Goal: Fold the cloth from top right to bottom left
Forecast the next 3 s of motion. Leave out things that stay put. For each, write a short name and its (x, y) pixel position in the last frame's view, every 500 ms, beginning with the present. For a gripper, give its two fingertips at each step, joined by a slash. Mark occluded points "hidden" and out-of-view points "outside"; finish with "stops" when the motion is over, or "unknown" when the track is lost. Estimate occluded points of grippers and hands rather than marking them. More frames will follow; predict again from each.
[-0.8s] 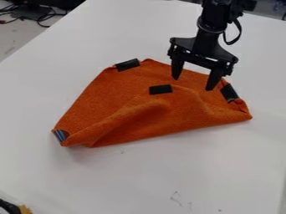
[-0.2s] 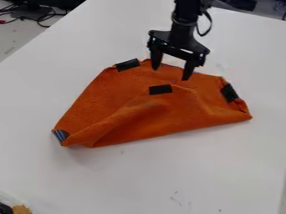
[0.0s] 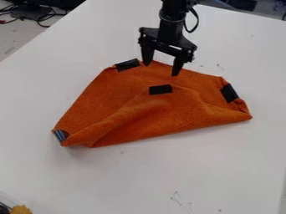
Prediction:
orange cloth: (148, 104) (148, 104) (147, 103) (146, 100) (144, 97) (147, 102) (149, 106)
black robot gripper: (147, 66)/(174, 76) (126, 63)/(150, 73) (114, 63)/(138, 71) (119, 64)/(133, 69) (124, 65)/(128, 67) (141, 79)/(146, 81) (159, 94)/(164, 95)

